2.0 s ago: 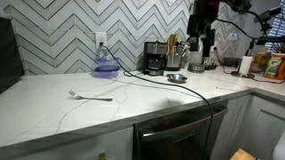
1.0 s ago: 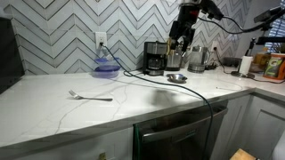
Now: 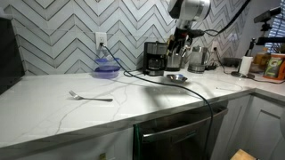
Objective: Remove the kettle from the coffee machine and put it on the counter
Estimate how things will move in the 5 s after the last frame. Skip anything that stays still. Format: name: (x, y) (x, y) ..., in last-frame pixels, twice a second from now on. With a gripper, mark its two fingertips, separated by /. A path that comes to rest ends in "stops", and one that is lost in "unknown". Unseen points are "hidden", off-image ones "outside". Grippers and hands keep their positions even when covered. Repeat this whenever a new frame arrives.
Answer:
gripper: (177, 53)/(170, 56) (176, 54)/(170, 57) (175, 53)/(168, 56) (172, 55)/(165, 57) (169, 57)/(162, 59) (166, 58)/(160, 59) (166, 59)/(160, 59) (165, 59)/(160, 59) (162, 60)/(160, 60) (162, 60)/(161, 60) (164, 58)/(162, 58)

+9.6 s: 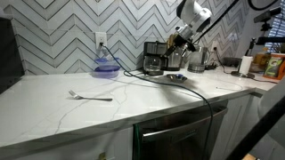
glass coffee carafe with black handle: (154, 64) (151, 64) (151, 64) (147, 66) (144, 71) (140, 73) (139, 74) stops
gripper: (162, 59)/(162, 60) (160, 59)/(160, 59) (160, 59)/(160, 59) (155, 61)/(155, 62) (152, 66)/(152, 66) (150, 67)/(150, 68) (148, 68)/(148, 69) (147, 69)/(147, 70) (148, 67)/(149, 69) (157, 64)/(157, 66) (170, 55)/(167, 55)

